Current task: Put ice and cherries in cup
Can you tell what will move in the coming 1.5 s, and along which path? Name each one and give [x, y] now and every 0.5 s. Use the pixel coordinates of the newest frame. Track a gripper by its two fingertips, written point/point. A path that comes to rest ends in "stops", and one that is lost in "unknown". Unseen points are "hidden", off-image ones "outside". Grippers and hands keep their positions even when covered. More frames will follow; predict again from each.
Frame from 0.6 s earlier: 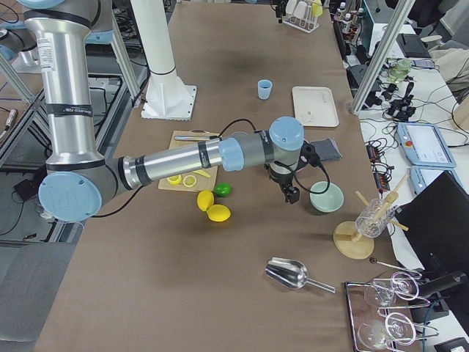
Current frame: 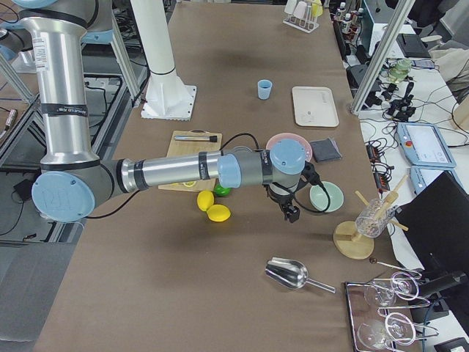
robot's left gripper: outside/[276, 3] outside stops
robot's right gripper: [271, 197]/[286, 218] [272, 197]/[288, 218] [271, 201]/[286, 221] [268, 212]/[283, 233]

